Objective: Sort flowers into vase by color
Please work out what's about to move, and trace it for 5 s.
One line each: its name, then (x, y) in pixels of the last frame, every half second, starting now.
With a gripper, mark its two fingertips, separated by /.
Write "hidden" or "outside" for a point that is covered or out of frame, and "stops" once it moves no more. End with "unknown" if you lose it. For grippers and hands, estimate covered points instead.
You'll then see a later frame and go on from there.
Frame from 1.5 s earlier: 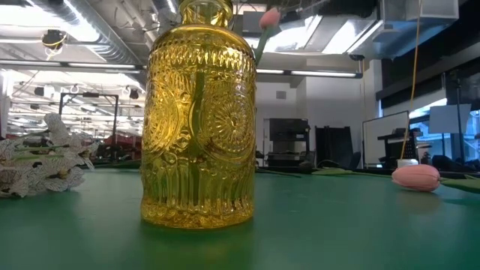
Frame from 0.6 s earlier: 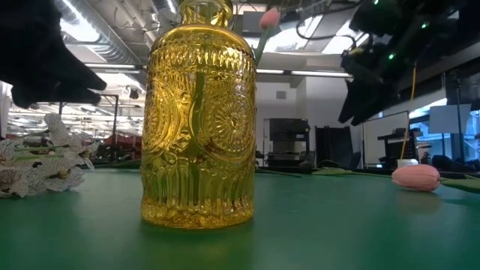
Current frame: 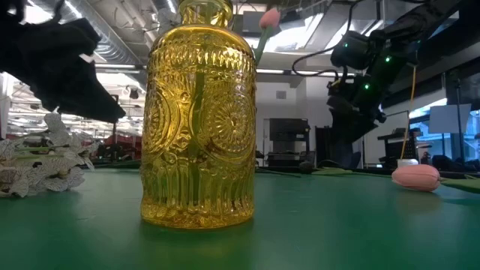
tulip with green leaves: (335, 171) (335, 171) (335, 171) (335, 171) (335, 171) (334, 164) (324, 40) hidden hidden hidden hidden
robot's left gripper: (119, 121)/(125, 116) (149, 82)/(148, 71) (139, 69)/(132, 51) (141, 56)/(134, 36) (141, 54)/(134, 33) (141, 51)/(134, 29) (141, 49)/(135, 27) (142, 38)/(135, 15) (142, 37)/(134, 13) (142, 37)/(134, 13) (142, 33)/(134, 8)
robot's right gripper: (330, 141)/(346, 142) (339, 157)/(355, 156) (337, 168)/(353, 167) (334, 174)/(346, 174) (342, 177)/(347, 177) (342, 162)/(343, 163) (331, 55)/(331, 55) outside outside outside outside

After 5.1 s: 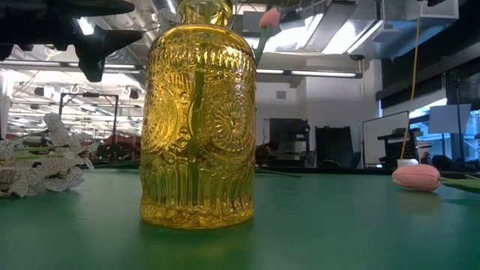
pink tulip: (437, 179) (437, 179) (437, 179) (437, 179) (437, 179) (437, 179) (437, 179) (437, 179) (438, 179) (410, 149) (348, 67)
tulip with green leaves: hidden hidden (209, 30) (211, 59) (212, 83) stops
robot's left gripper: (142, 33)/(134, 8) (142, 33)/(134, 8) (142, 33)/(134, 8) (142, 33)/(134, 8) (141, 34)/(133, 9) (140, 36)/(132, 12) (139, 47)/(131, 24) stops
robot's right gripper: outside outside outside outside outside outside/(340, 24) (456, 110)/(449, 122) outside outside (448, 174)/(448, 174) (305, 18)/(306, 19)

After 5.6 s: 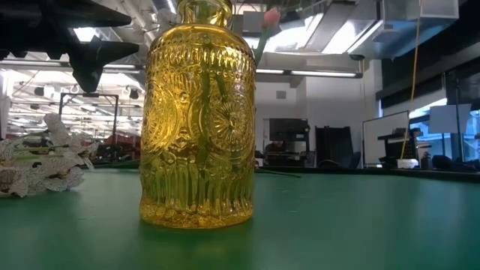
pink tulip: (264, 19) (253, 9) (249, 19) (248, 26) (245, 30) (240, 29) (236, 27) stops
robot's left gripper: (138, 46)/(131, 21) (138, 46)/(131, 21) (138, 46)/(130, 21) (138, 46)/(130, 21) (132, 32)/(121, 4) outside (55, 27)/outside outside outside outside outside
robot's right gripper: outside outside outside (246, 3)/(248, 9) outside/(250, 9) outside outside outside outside stops

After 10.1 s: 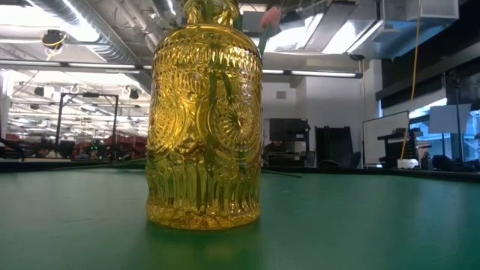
pink tulip: (235, 26) (235, 26) (235, 26) (237, 25) (241, 23) (244, 22) stops
robot's left gripper: outside outside outside outside outside outside outside (133, 25)/(136, 11) (118, 79)/(123, 70) (120, 119)/(132, 117) (138, 132)/(146, 134)
robot's right gripper: outside outside outside (251, 18)/(251, 19) (241, 52)/(241, 53) (238, 63)/(241, 71) (250, 33)/(251, 52) (269, 0)/(267, 23) outside/(294, 4) outside/(295, 0) outside

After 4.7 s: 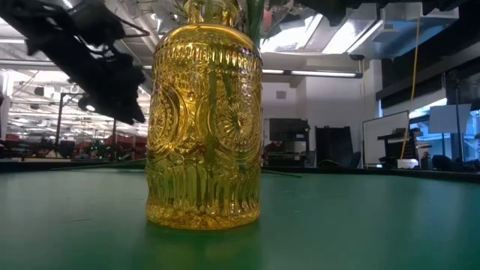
tulip with green leaves: (126, 164) (126, 164) (126, 164) (128, 156) (137, 123) hidden hidden hidden hidden hidden hidden
robot's left gripper: (135, 122)/(145, 120) (130, 144)/(137, 149) (114, 165)/(120, 170) (117, 169)/(118, 170) (138, 108)/(138, 108) outside outside outside outside outside outside
robot's right gripper: outside outside outside/(296, 7) outside/(296, 2) outside outside outside outside outside outside outside

